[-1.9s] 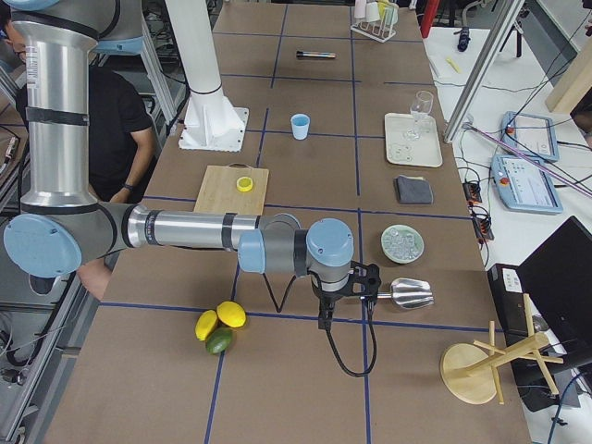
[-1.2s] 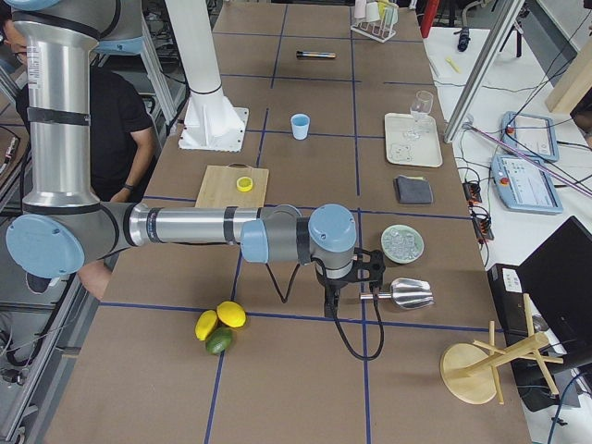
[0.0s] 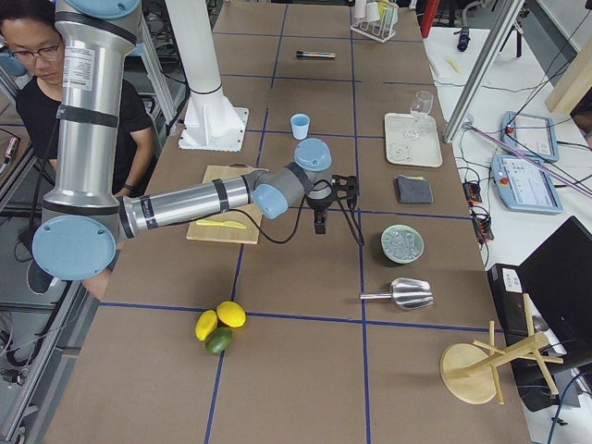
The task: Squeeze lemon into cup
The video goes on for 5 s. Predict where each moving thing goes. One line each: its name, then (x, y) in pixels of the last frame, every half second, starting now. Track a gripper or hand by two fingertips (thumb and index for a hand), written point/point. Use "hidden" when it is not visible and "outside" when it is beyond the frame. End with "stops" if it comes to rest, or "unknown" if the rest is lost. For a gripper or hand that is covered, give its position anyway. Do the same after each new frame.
yellow lemon slice: hidden hidden (244, 183) (244, 183) (244, 183) (244, 183) (246, 181) (248, 178) (251, 171) (254, 163) (282, 131)
yellow lemon slice: hidden hidden (244, 184) (244, 184) (244, 184) (244, 184) (246, 182) (248, 180) (252, 172) (258, 163) (259, 161)
robot's right gripper: (324, 205)/(323, 230) (296, 172)/(293, 194) (265, 167)/(261, 186) (250, 169)/(247, 187) (245, 175)/(242, 192) (245, 177)/(242, 193) (245, 176)/(243, 188) (246, 177)/(244, 188) (246, 174)/(244, 183) (250, 164)/(247, 173) (282, 129)/(279, 137)

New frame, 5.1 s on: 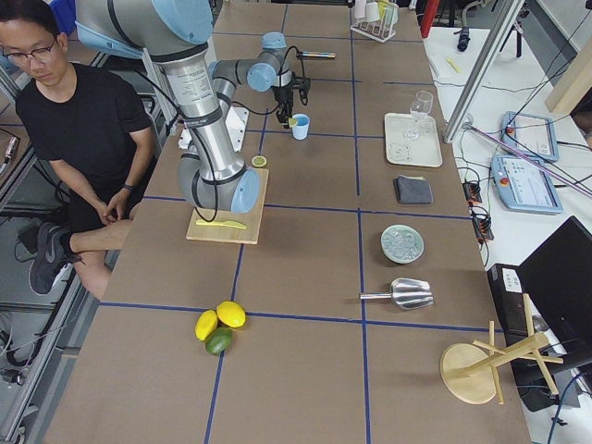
robot's left gripper: (352, 0)/(350, 7) (352, 1)/(349, 8) (352, 1)/(349, 8) (352, 2)/(349, 9) (348, 14)/(346, 21) (339, 33)/(338, 41) (326, 41)/(325, 50) (321, 45)/(320, 54) (321, 48)/(319, 57) (320, 53)/(320, 56) (325, 49)/(324, 52)
robot's right gripper: (289, 122)/(287, 129) (299, 114)/(296, 121) (301, 114)/(299, 121) (301, 114)/(297, 123) (305, 106)/(299, 118) (326, 123)/(324, 138) (344, 139)/(344, 156) (345, 143)/(346, 162) (346, 144)/(347, 164) (347, 143)/(348, 163) (347, 152)/(349, 172)

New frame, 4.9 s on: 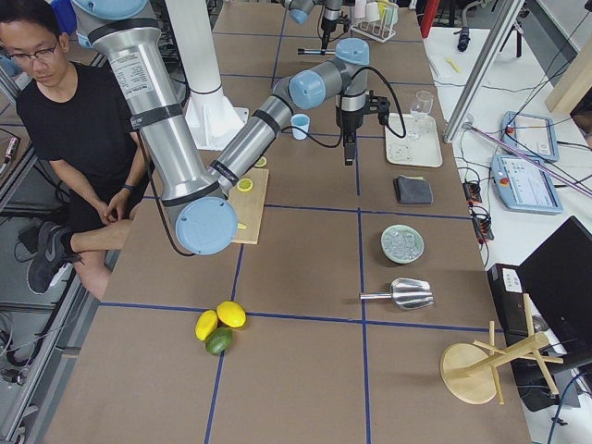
steel muddler with black tip: (316, 52) (332, 43) (348, 35) (357, 32) (344, 49) (331, 66) (317, 84) (308, 98) (307, 105) (308, 109) (318, 96)
human hand on the right: (106, 214)/(118, 220) outside outside outside (91, 79)/(83, 77) (89, 78)/(82, 77) (87, 77)/(79, 77) (86, 76)/(78, 78) (86, 76)/(78, 78) (86, 76)/(78, 78) outside
robot's left gripper: (322, 51)/(322, 54) (342, 40)/(341, 43) (360, 29)/(358, 32) (367, 24)/(365, 26) (352, 41)/(350, 43) (331, 70)/(328, 72) (316, 87)/(313, 89) (314, 94)/(311, 97) (314, 103)/(311, 106) (313, 104)/(310, 107) (315, 87)/(311, 89)
robot's right gripper: (347, 146)/(348, 166) (348, 180)/(351, 203) (348, 211)/(353, 238) (350, 242)/(354, 272) (339, 266)/(342, 299) (326, 286)/(328, 321) (317, 291)/(318, 326) stops

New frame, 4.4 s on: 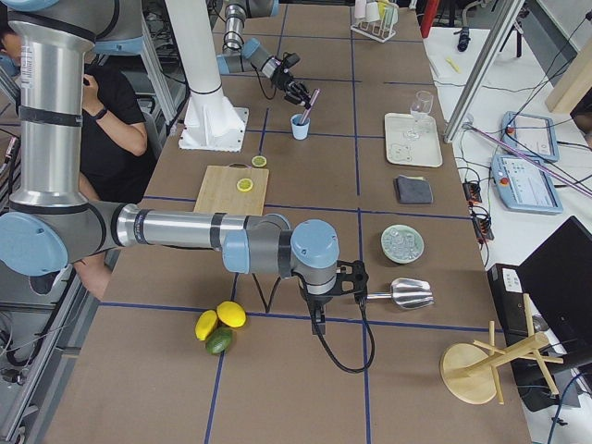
steel muddler with black tip: (307, 111) (317, 97) (327, 84) (329, 72) (323, 62) (319, 55) (318, 58) (317, 60) stops
human hand on the right: (86, 76)/(78, 78) outside outside outside outside (106, 212)/(116, 219) stops
robot's left gripper: (313, 105)/(310, 107) (313, 89)/(310, 92) (332, 76)/(329, 79) (340, 64)/(337, 66) (333, 54)/(332, 57) (322, 55)/(322, 58) (320, 57)/(321, 61) (321, 58)/(321, 63) (323, 59)/(323, 63) (325, 52)/(325, 64) (345, 33)/(347, 44)

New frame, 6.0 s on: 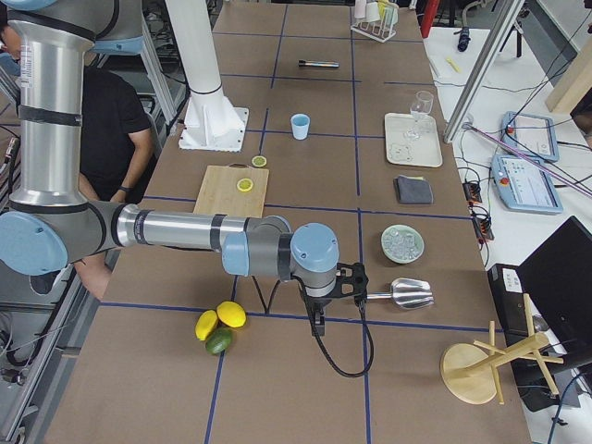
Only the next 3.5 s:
robot's left gripper: outside outside outside/(336, 2) stops
robot's right gripper: (318, 292)/(318, 327) (315, 295)/(315, 330) (314, 296)/(313, 331) (314, 297)/(312, 332) (328, 279)/(325, 313) (329, 274)/(326, 307) stops

